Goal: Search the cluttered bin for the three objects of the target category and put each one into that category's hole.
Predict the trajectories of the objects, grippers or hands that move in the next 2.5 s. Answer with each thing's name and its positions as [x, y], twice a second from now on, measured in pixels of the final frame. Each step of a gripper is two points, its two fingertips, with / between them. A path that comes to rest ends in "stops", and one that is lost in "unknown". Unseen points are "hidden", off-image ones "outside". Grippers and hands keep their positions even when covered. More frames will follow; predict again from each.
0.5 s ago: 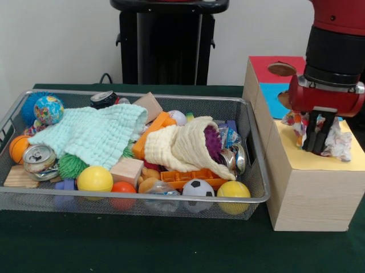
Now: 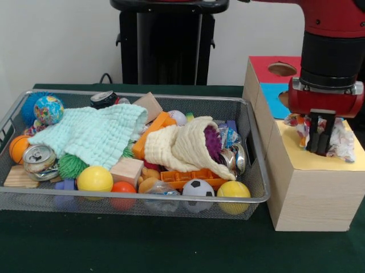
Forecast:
crumpled colorful paper wrapper: [321, 137] [323, 144] [322, 144] [322, 140] [319, 143] [318, 148]
gripper: [315, 152]/[315, 152] [327, 162]/[327, 162] [323, 165]/[323, 165] [316, 156]/[316, 156] [311, 162]/[311, 162] [310, 171]/[310, 171]

